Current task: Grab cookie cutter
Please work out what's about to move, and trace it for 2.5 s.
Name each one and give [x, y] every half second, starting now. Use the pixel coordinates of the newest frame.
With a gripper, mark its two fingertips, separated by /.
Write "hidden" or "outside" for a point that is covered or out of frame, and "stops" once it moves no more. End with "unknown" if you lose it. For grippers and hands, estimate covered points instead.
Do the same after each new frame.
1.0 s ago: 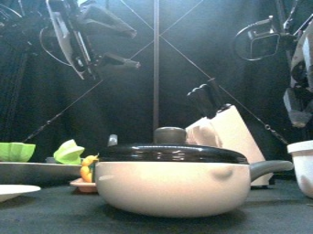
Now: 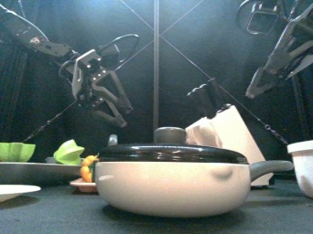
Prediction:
left gripper: [131, 110]/[125, 125] [139, 129]/[132, 139] [138, 145]/[131, 151] [136, 149]/[129, 153] [135, 149]/[130, 151] [135, 148]/[131, 149]
right gripper: [246, 96]/[251, 98] [249, 110]/[253, 111] [250, 112]/[255, 114] [251, 114]/[256, 116] stops

